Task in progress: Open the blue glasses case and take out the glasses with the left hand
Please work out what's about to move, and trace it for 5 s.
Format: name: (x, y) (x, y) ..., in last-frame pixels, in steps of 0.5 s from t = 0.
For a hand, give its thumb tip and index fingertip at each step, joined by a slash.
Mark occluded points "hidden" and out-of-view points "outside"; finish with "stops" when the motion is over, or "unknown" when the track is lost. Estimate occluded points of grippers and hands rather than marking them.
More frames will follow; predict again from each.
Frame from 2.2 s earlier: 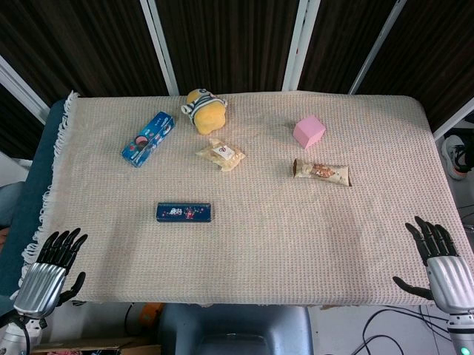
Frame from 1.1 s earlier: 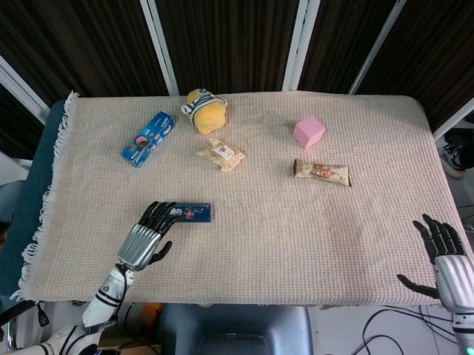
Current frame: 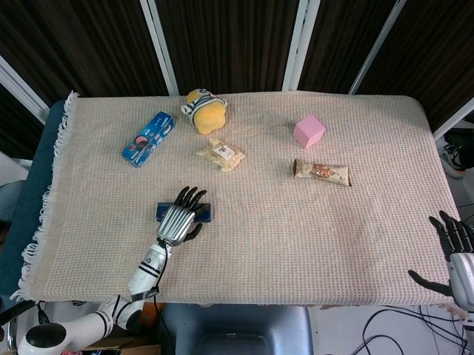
blue glasses case: (184, 212) (184, 212) (183, 211) (182, 209) (181, 207) (184, 201) (184, 201) (184, 201) (180, 203) (173, 207) (166, 221)
wire-rimmed glasses: hidden hidden hidden hidden hidden (181, 212) (181, 212) (181, 212) (179, 213) (176, 217) (174, 226)
left robot hand: (201, 223)/(207, 205) (201, 221)/(206, 206) (200, 219)/(205, 206) (198, 213)/(203, 203) (198, 201)/(201, 194) (201, 193)/(209, 178) (176, 201)/(186, 196) (162, 205)/(169, 200) (155, 212)/(161, 208) (149, 224)/(155, 219) (154, 243)/(159, 239)
right robot hand: (409, 271)/(430, 217) (409, 271)/(430, 217) (409, 271)/(430, 217) (409, 271)/(430, 217) (409, 271)/(431, 217) (412, 271)/(434, 216) (404, 274)/(424, 219) (405, 273)/(424, 219) (404, 273)/(423, 219) stops

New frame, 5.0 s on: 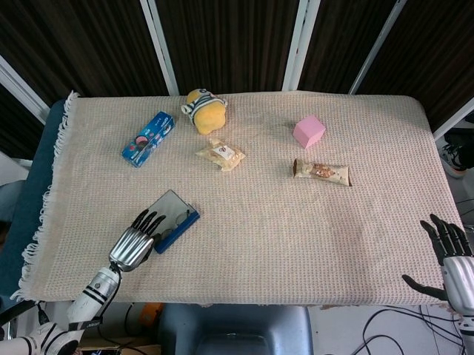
blue glasses case: (166, 221) (167, 233) (172, 243) (183, 248) (192, 243) stops
wire-rimmed glasses: (174, 226) (177, 233) (182, 238) (188, 237) (193, 228) stops
left robot hand: (154, 243)/(159, 239) (169, 255)/(174, 251) (186, 263)/(190, 258) (200, 252)/(206, 247) (202, 237)/(212, 232) (198, 228)/(208, 220) (193, 223)/(198, 210) (191, 221)/(195, 211) stops
right robot hand: (402, 275)/(421, 221) (404, 278)/(423, 223) (407, 280)/(428, 225) (412, 280)/(435, 225) (415, 279)/(440, 224) (415, 279)/(439, 224) stops

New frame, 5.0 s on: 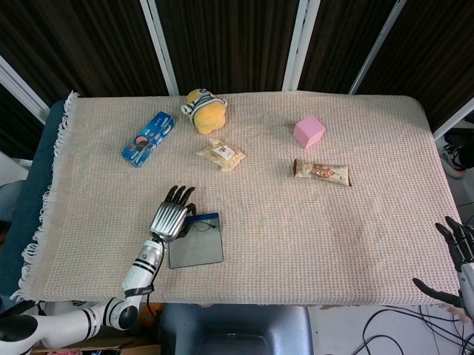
blue glasses case: (194, 240) (193, 236) (192, 230) (189, 224) (185, 215) (180, 206) stops
wire-rimmed glasses: (193, 226) (193, 222) (193, 220) (199, 231) (207, 246) stops
left robot hand: (191, 222)/(194, 214) (190, 218)/(194, 210) (189, 213)/(192, 204) (187, 207)/(190, 199) (182, 198)/(184, 190) (175, 193)/(176, 175) (179, 213)/(183, 183) (194, 242)/(203, 217) (204, 250)/(212, 231) (207, 246)/(213, 234) (207, 244)/(211, 237)
right robot hand: (413, 279)/(435, 223) (413, 279)/(435, 223) (412, 279)/(434, 223) (412, 279)/(435, 223) (414, 277)/(437, 222) (413, 277)/(436, 221) (407, 278)/(428, 223) (402, 280)/(420, 225) (401, 280)/(419, 225) (405, 280)/(424, 224) (406, 279)/(427, 224)

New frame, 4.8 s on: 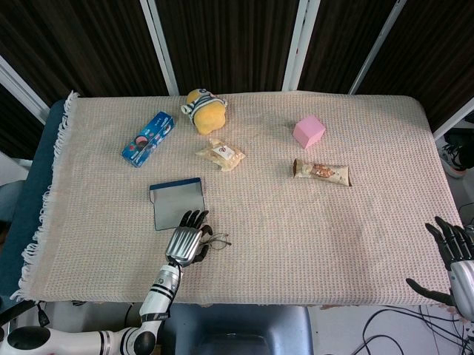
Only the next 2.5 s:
wire-rimmed glasses: (207, 246) (207, 245) (212, 245) (230, 250) (237, 251) (237, 251)
left robot hand: (207, 245)/(212, 235) (207, 243)/(210, 240) (213, 243)/(216, 240) (232, 248)/(236, 240) (231, 248)/(241, 224) (201, 242)/(213, 210)

